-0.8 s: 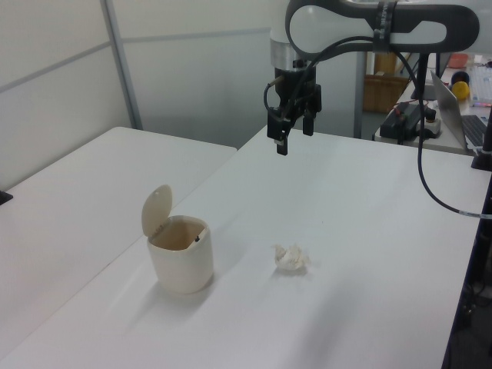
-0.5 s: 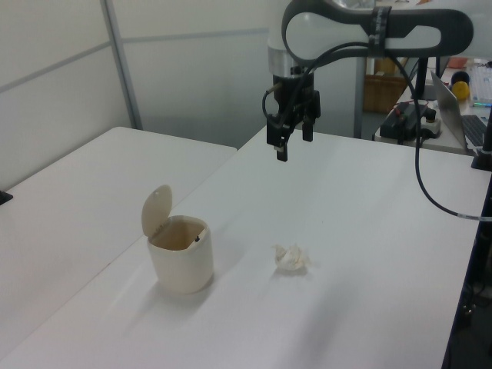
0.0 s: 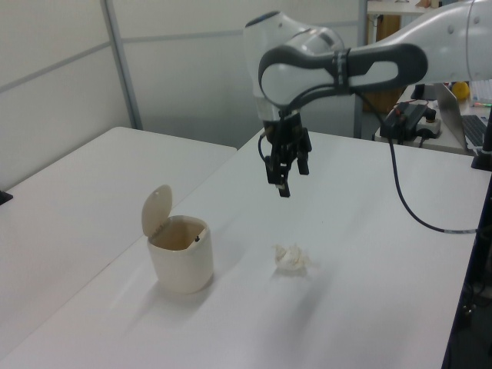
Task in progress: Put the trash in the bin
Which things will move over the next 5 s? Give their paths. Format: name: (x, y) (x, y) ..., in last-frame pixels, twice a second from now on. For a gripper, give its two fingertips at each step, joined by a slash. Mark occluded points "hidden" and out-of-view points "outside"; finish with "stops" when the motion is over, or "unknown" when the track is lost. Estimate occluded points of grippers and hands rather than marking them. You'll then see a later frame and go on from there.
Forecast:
crumpled white tissue: (291, 258) (291, 258) (289, 257) (292, 264) (281, 255) (247, 225) (202, 209) hidden hidden hidden hidden
gripper: (303, 175)/(285, 196) (293, 209)/(278, 232) (280, 244)/(271, 263) (275, 257)/(273, 262) (271, 255)/(271, 255) (241, 202)/(241, 202) (185, 177)/(185, 177) (171, 200)/(167, 205) (200, 189)/(187, 207) (281, 143)/(264, 165) (311, 135)/(291, 153)

